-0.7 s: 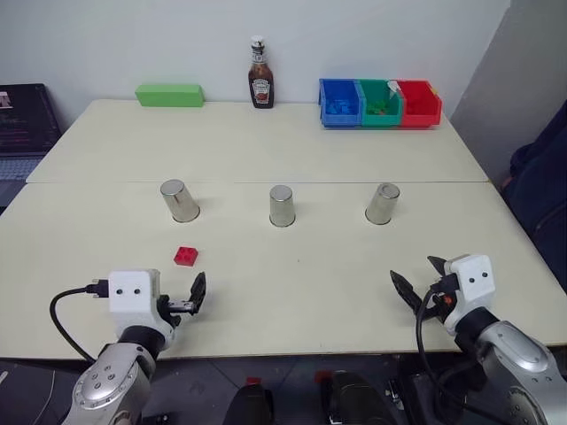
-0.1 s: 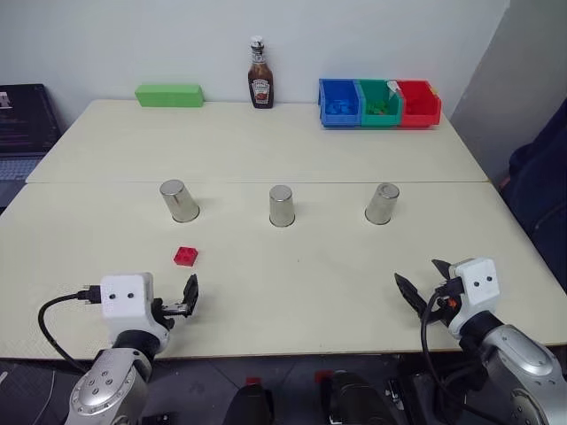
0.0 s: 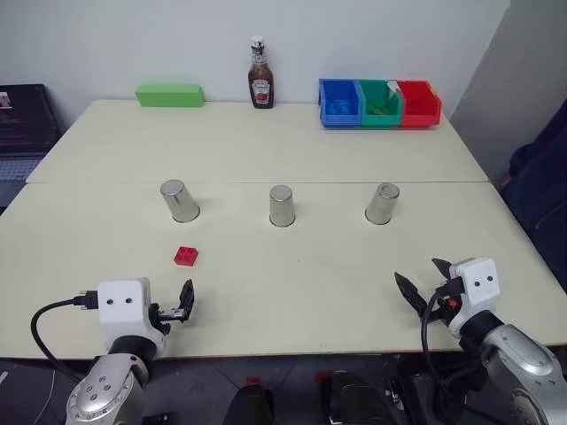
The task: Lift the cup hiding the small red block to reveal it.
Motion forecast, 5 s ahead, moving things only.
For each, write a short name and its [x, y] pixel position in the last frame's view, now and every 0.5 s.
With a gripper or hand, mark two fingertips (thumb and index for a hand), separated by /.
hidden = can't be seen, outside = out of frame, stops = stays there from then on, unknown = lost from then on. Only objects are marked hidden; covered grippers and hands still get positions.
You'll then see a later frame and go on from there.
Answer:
steel cup: [180, 201] [180, 201] [180, 201] [178, 212] [179, 222] [192, 205] [220, 198] [268, 207] [278, 209] stops
steel cup: [282, 205] [282, 205] [282, 205] [281, 204] [281, 203] [273, 208] [241, 211] [189, 201] [178, 199] stops
left gripper: [136, 282]/[190, 279] [136, 281]/[190, 278] [136, 280]/[190, 277] [136, 278]/[190, 276] [136, 277]/[190, 274] [137, 276]/[190, 274] [138, 275]/[191, 273] [139, 274]/[192, 272] [140, 270]/[193, 268] [149, 260]/[197, 264] [163, 249]/[205, 261]
right gripper: [394, 272]/[431, 259] [395, 271]/[432, 258] [396, 270]/[433, 257] [396, 268]/[434, 256] [397, 267]/[435, 255] [397, 267]/[435, 254] [398, 266]/[436, 253] [399, 266]/[437, 253] [387, 268]/[422, 253] [353, 259]/[385, 241] [310, 240]/[339, 222]
hand on the left: outside outside outside [220, 189]/[187, 169] [199, 230]/[163, 208] [210, 214]/[177, 192] [236, 208]/[208, 189] [285, 217]/[254, 209] outside outside outside
hand on the right: outside outside outside [330, 143]/[329, 155] [269, 188]/[264, 196] [262, 194]/[257, 206] [225, 197]/[227, 217] [162, 186]/[171, 212] [341, 147]/[341, 167] outside outside

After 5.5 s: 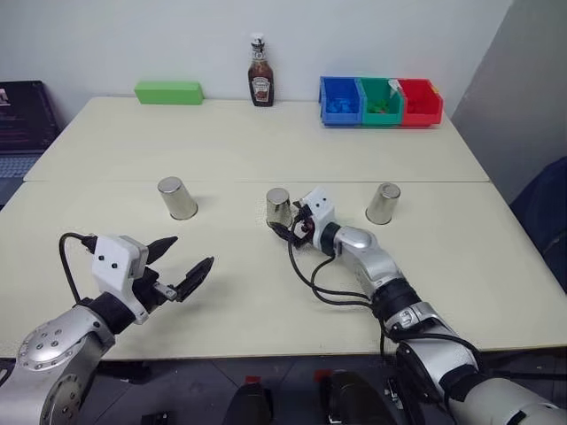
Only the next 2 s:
steel cup: [278, 209] [278, 209] [281, 199] [299, 196] [321, 216]
left gripper: [178, 237]/[214, 257] [180, 236]/[216, 256] [180, 239]/[216, 258] [183, 242]/[219, 261] [190, 240]/[223, 259]
right gripper: [268, 221]/[293, 202] [263, 212]/[285, 197] [266, 199]/[285, 189] [284, 195]/[305, 184] [306, 214]/[327, 204]

